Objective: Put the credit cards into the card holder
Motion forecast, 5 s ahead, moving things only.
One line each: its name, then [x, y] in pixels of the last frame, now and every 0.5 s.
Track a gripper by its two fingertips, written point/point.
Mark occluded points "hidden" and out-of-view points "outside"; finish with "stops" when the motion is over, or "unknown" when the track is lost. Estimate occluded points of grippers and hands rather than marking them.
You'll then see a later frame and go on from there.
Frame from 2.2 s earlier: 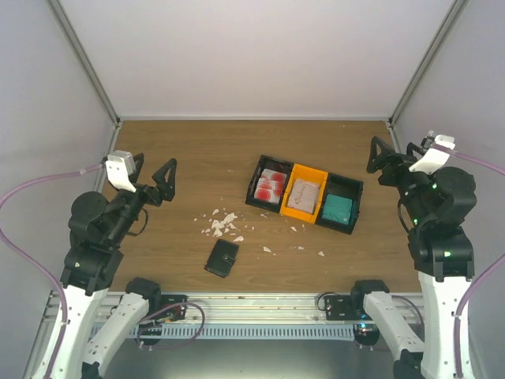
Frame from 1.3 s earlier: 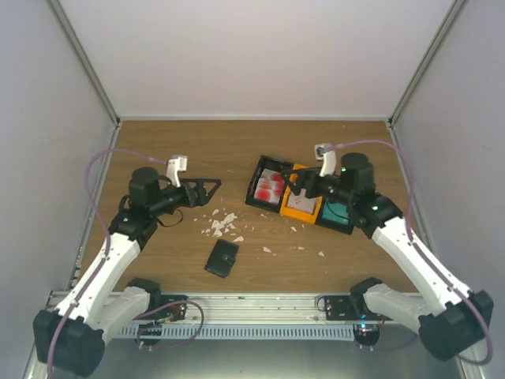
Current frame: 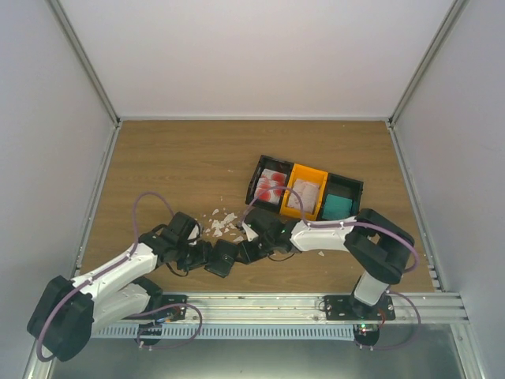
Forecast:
black card holder: [222, 258] [222, 256] [224, 252] [228, 241] [231, 236] stops
robot's left gripper: [204, 263]/[218, 258] [209, 264]/[220, 260] [216, 260]/[218, 258] [221, 246]/[223, 245] [224, 243]/[226, 242] stops
robot's right gripper: [235, 259]/[241, 257] [232, 252]/[234, 251] [233, 247]/[237, 246] [230, 233]/[244, 229] [232, 235]/[245, 231] [247, 236]/[254, 234] [231, 234]/[242, 230] [236, 232]/[236, 232] [251, 231]/[251, 231] [251, 235]/[256, 234] [245, 238]/[251, 237]

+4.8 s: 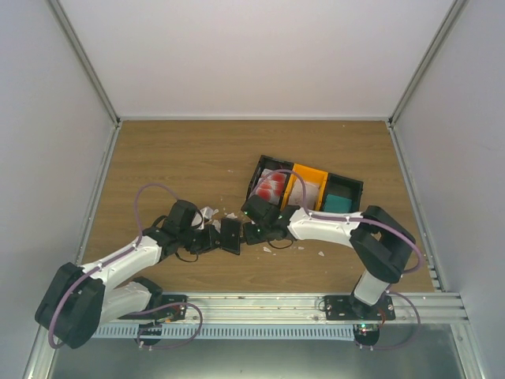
black card holder: [230, 236] [235, 238] [232, 238] [220, 239] [221, 239] [226, 239] [230, 239] stops
robot's left gripper: [224, 242]/[226, 241] [219, 244]/[228, 240] [211, 237]/[226, 231] [213, 230]/[223, 227] [212, 234]/[221, 230] [210, 243]/[221, 238] [214, 244]/[224, 239] [223, 243]/[232, 239] [231, 236]/[240, 233] [240, 234]/[248, 231] [242, 237]/[251, 235]
robot's right gripper: [245, 236]/[253, 234] [249, 234]/[249, 234] [246, 229]/[246, 229] [232, 228]/[232, 228] [245, 226]/[245, 226] [258, 229]/[258, 229] [259, 230]/[260, 230] [257, 232]/[263, 230] [254, 227]/[268, 224] [256, 224]/[271, 220] [256, 223]/[272, 221]

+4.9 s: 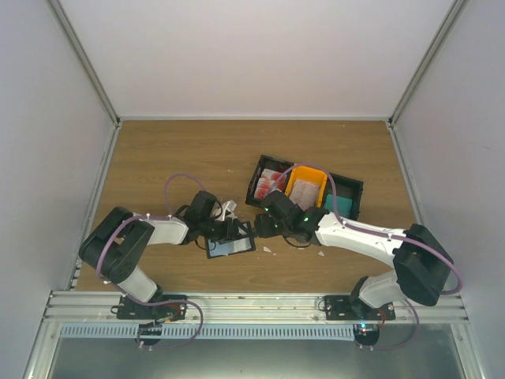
robot's left gripper: [241, 237]/[250, 235] [244, 236]/[253, 236] [241, 232]/[247, 231] [246, 222]/[252, 222] [251, 218]/[257, 217] [254, 215]/[260, 214] [257, 215]/[262, 214] [258, 214]/[263, 212] [256, 212]/[262, 211] [248, 208]/[254, 207] [238, 209]/[244, 207]
robot's right gripper: [256, 223]/[271, 221] [270, 205]/[282, 203] [273, 180]/[278, 177] [263, 192]/[270, 186] [261, 197]/[269, 187] [259, 198]/[266, 192] [260, 197]/[264, 192] [261, 205]/[265, 201] stops

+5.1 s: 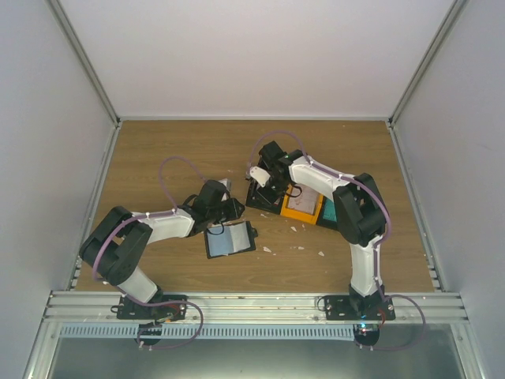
red and white credit card: hidden hidden hidden hidden hidden hidden hidden [268, 189] [267, 189] [259, 203] [255, 210]
robot's left gripper: [238, 209]/[244, 207] [237, 210]/[243, 208] [237, 209]/[243, 208] [237, 209]/[243, 208] [237, 209]/[243, 208] [237, 209]/[243, 208] [237, 209]/[243, 208] [236, 209]/[243, 207] [236, 199]/[249, 197] [239, 206]/[246, 205] [245, 206]/[245, 206]
robot's right gripper: [257, 206]/[263, 200] [258, 205]/[262, 200] [258, 204]/[263, 198] [255, 208]/[260, 202] [255, 205]/[258, 201] [256, 204]/[258, 201] [257, 201]/[258, 200] [261, 190]/[261, 190] [266, 180]/[266, 180] [260, 194]/[260, 194] [256, 203]/[256, 203]

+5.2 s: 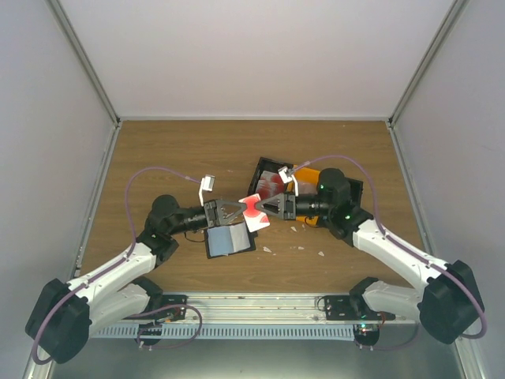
red and white credit card: [254, 212] [254, 211] [246, 222] [237, 235] [234, 236] [231, 238] [230, 238] stops
robot's left gripper: [245, 205]/[245, 205] [244, 205]/[246, 205] [213, 224]/[225, 219] [209, 240]/[213, 238] [208, 246]/[213, 244] stops
robot's right gripper: [256, 206]/[256, 206] [259, 212]/[259, 212] [242, 225]/[242, 225] [236, 233]/[236, 233] [233, 235]/[233, 235] [230, 237]/[230, 237] [228, 238]/[228, 238] [230, 240]/[230, 240] [227, 240]/[227, 240] [224, 241]/[231, 241] [228, 238]/[236, 237]

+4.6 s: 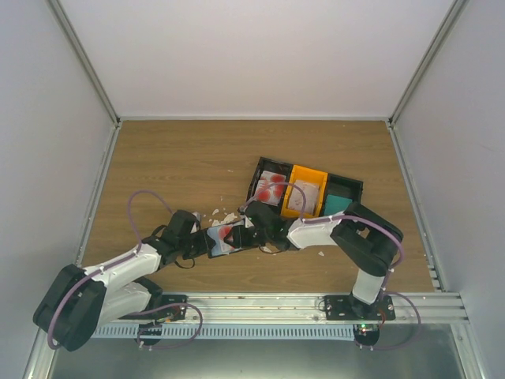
robot's left gripper: [211, 245]/[215, 243] [209, 245]/[213, 244] [210, 245]/[212, 244] [210, 245]/[213, 244] [210, 245]/[213, 244] [208, 243]/[212, 242] [211, 243]/[217, 241] [212, 244]/[219, 240] [212, 244]/[220, 241] [223, 239]/[231, 235] [231, 232]/[241, 227]
robot's right gripper: [225, 240]/[234, 240] [230, 237]/[234, 236] [230, 238]/[235, 238] [230, 238]/[232, 238] [226, 239]/[229, 239] [230, 238]/[233, 237] [228, 240]/[230, 239] [229, 239]/[229, 239] [227, 240]/[227, 240] [232, 226]/[241, 225] [271, 206]/[284, 206]

